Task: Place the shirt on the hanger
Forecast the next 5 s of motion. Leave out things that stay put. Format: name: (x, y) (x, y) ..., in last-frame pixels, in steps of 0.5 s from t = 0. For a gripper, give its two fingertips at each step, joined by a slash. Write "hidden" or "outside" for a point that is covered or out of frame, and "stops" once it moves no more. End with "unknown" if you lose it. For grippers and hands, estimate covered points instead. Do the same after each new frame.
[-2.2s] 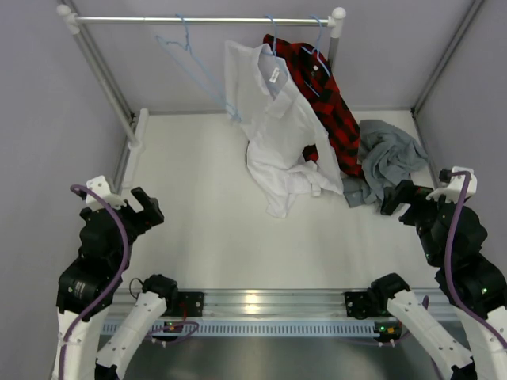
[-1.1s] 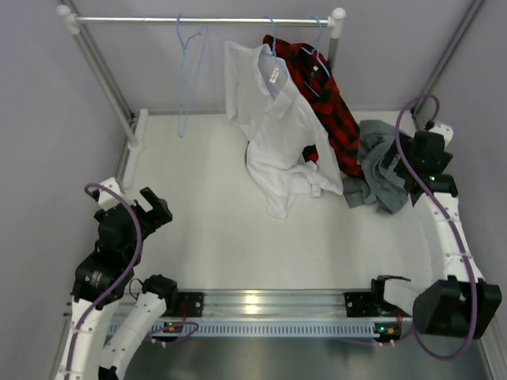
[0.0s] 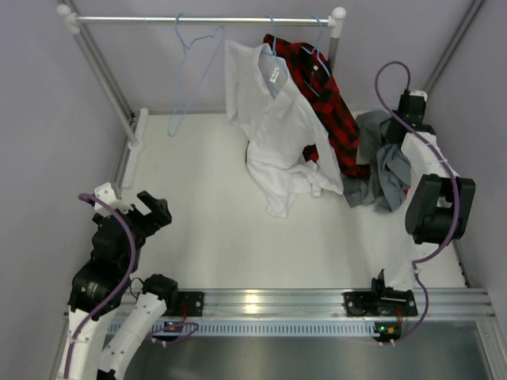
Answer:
grey shirt: (382, 161) (419, 105) (382, 128) (301, 216) (285, 256) (287, 263) (287, 263) (287, 263) (281, 263) (262, 257) (248, 255)
robot's left gripper: (135, 214)/(164, 200) (135, 214)/(163, 201) (131, 215)/(159, 201) (131, 215)/(159, 201) (157, 208)/(186, 201) (165, 207)/(194, 201) (157, 207)/(185, 199) (151, 208)/(180, 199) (150, 209)/(178, 200) (123, 198)/(152, 188) (178, 179)/(205, 186)
robot's right gripper: (395, 137)/(396, 137) (455, 82)/(456, 83) (431, 77)/(432, 76) (287, 162)/(287, 162) (288, 221)/(291, 220) (295, 199)/(326, 194) (232, 229)/(258, 215) (252, 228)/(254, 227) (256, 229)/(256, 229) (208, 189)/(208, 189) (271, 210)/(272, 209)

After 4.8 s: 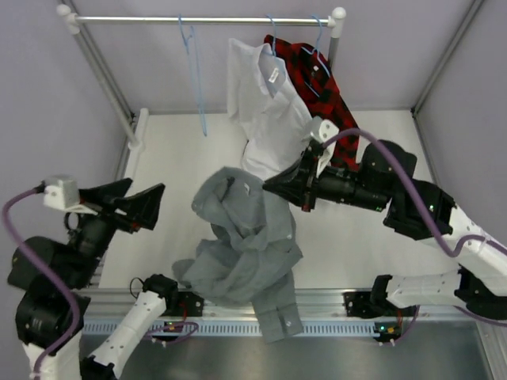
grey shirt: (247, 249) (250, 266) (250, 266) (251, 264) (236, 245) (194, 194) (192, 196) (194, 198) (192, 198) (201, 202) (239, 198)
robot's left gripper: (132, 177)/(163, 182) (222, 209)/(242, 216) (231, 212)/(252, 218) (243, 212)/(243, 212) (192, 158)/(192, 158) (157, 101)/(157, 101) (148, 100)/(148, 100) (149, 108)/(149, 108) (146, 109)/(146, 109) (133, 117)/(133, 117) (111, 145)/(111, 145)
robot's right gripper: (261, 185)/(262, 185) (292, 214)/(292, 214) (294, 211)/(294, 211) (297, 206)/(298, 206) (269, 184)/(269, 184) (296, 148)/(309, 127) (262, 245)/(272, 226) (225, 236)/(229, 215) (211, 230)/(214, 208) (241, 205)/(241, 205) (302, 163)/(302, 163)

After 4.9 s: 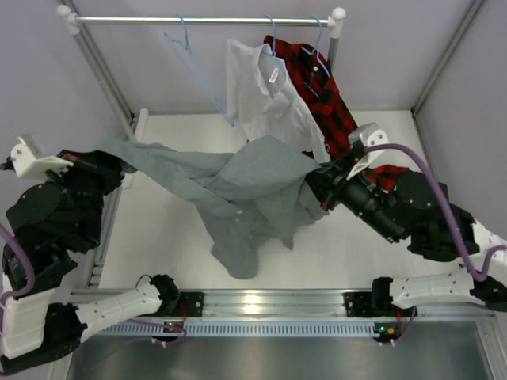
grey shirt: (239, 192) (234, 235) (255, 244) (255, 242) (255, 241) (257, 239) (264, 233) stops
robot's left gripper: (113, 144)/(113, 144) (197, 157)/(197, 157) (222, 191)/(222, 191) (230, 194)/(230, 194) (225, 190)/(225, 190) (223, 192)/(223, 192) (230, 190)/(230, 190) (238, 192)/(238, 192) (240, 192)/(240, 192) (242, 195)/(242, 195) (241, 201)/(241, 201)
robot's right gripper: (297, 167)/(298, 167) (306, 216)/(306, 216) (317, 236)/(325, 234) (282, 220)/(304, 210) (253, 243)/(269, 231) (264, 228)/(264, 228) (280, 174)/(281, 174) (262, 176)/(280, 165) (232, 124)/(253, 106) (218, 118)/(233, 103) (211, 111)/(221, 102)

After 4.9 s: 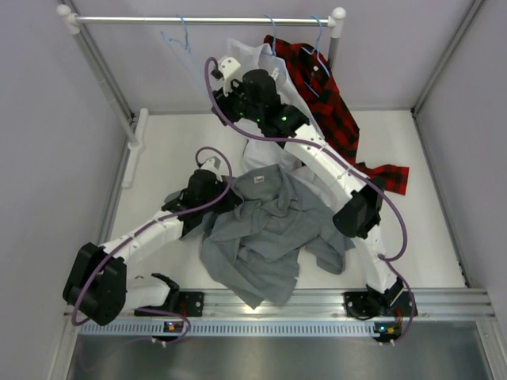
light blue wire hanger: (197, 70) (196, 69) (211, 64) (221, 62) (223, 69) (233, 67) (229, 73) (236, 73) stops
robot's right gripper: (212, 111)/(222, 101) (210, 104)/(218, 97) (210, 102)/(218, 95) (213, 101)/(221, 95) (216, 104)/(228, 95) (219, 103)/(227, 96) (220, 101)/(234, 89) (228, 98)/(237, 92) (239, 95)/(247, 88) (245, 93)/(248, 91) (249, 92)/(249, 91)

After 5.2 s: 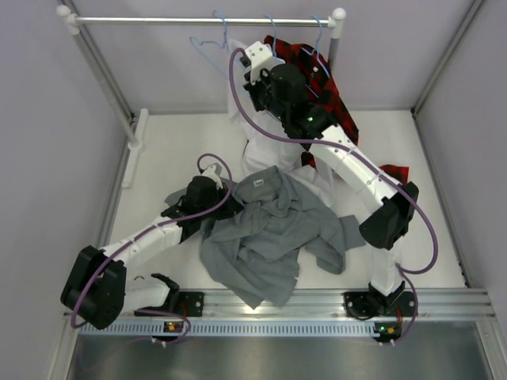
grey shirt: (267, 231) (267, 231) (267, 231) (267, 230) (265, 229) (263, 229) (260, 230) (257, 233) (257, 234) (255, 233) (252, 231)
light blue wire hanger: (234, 70) (228, 61) (261, 103) (305, 163) (307, 202) (285, 204) (270, 197) (261, 196) stops
robot's left gripper: (242, 208)/(242, 208) (241, 207)/(241, 207) (238, 204)/(238, 204) (238, 194)/(238, 194) (239, 188)/(239, 188) (242, 191)/(242, 191) (236, 190)/(236, 190) (237, 200)/(237, 200) (242, 201)/(242, 201) (244, 196)/(247, 198) (217, 177)/(240, 195)
robot's right gripper: (248, 87)/(249, 86) (244, 82)/(244, 81) (265, 107)/(265, 107) (335, 191)/(335, 191) (329, 222)/(329, 222) (304, 218)/(304, 218) (287, 211)/(287, 211) (275, 209)/(276, 209) (276, 206)/(276, 206) (268, 207)/(268, 207) (270, 205)/(270, 204)

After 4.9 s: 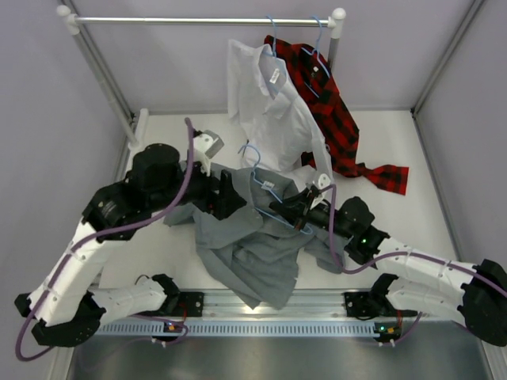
grey shirt: (252, 230) (253, 234) (254, 238) (256, 241) (256, 244) (252, 242) (244, 241) (247, 241) (252, 241) (258, 237) (258, 235)
light blue wire hanger: (258, 195) (268, 201) (274, 209) (274, 217) (274, 221) (269, 210) (251, 194) (253, 195) (250, 198) (247, 199) (246, 192)
robot's left gripper: (224, 186)/(245, 201) (233, 156)/(251, 188) (257, 177)/(260, 209) (261, 195)/(261, 211) (262, 206)/(261, 220) (258, 208)/(258, 209) (236, 193)/(236, 194) (241, 192)/(241, 193) (232, 198)/(233, 199) (230, 198)/(230, 198) (236, 191)/(237, 192)
robot's right gripper: (269, 204)/(269, 204) (276, 210)/(277, 210) (286, 218)/(286, 217) (289, 224)/(289, 224) (290, 227)/(290, 227) (289, 236)/(298, 205) (302, 224)/(316, 213) (283, 224)/(287, 220) (308, 193)/(308, 193) (317, 179)/(317, 179) (305, 190)/(305, 190)

